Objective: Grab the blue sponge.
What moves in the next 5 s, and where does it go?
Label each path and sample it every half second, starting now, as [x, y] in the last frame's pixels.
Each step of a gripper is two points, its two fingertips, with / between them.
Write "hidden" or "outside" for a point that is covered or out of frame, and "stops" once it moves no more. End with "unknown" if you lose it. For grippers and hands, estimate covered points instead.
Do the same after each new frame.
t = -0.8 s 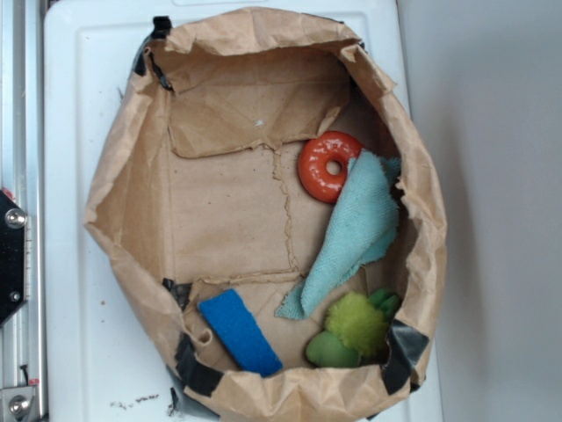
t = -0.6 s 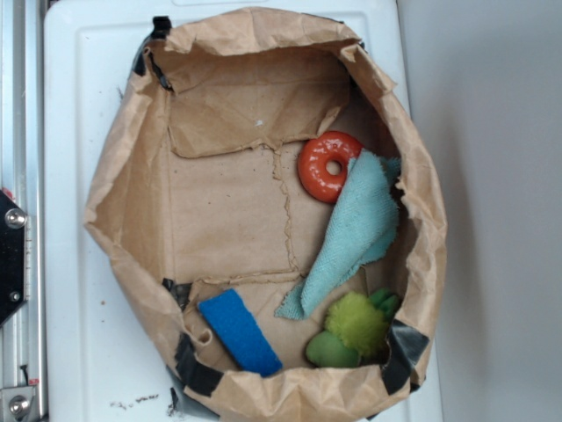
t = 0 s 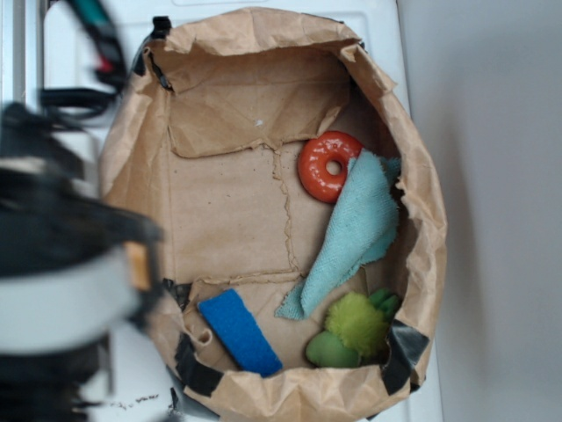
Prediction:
black robot gripper: [132, 325]/[136, 242] [262, 287]/[273, 204] [254, 314]/[276, 237] [248, 338]/[279, 268] [246, 341]/[280, 275] [249, 324]/[281, 259] [259, 334]/[294, 273] [255, 334]/[292, 273] [239, 327]/[277, 266] [226, 330]/[266, 273] [215, 347]/[263, 303]

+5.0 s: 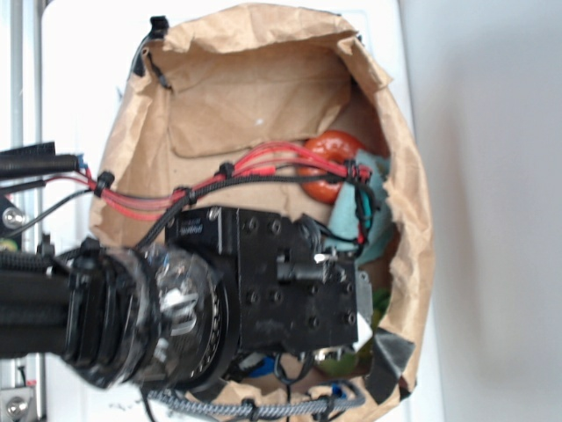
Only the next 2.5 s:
blue sponge: [240, 334] [240, 334] [240, 334] hidden hidden [237, 251]
black robot gripper: [215, 347]/[263, 303] [214, 347]/[262, 307] [214, 349]/[261, 312] [216, 355]/[259, 324] [220, 313]/[260, 286] [222, 268]/[262, 240]

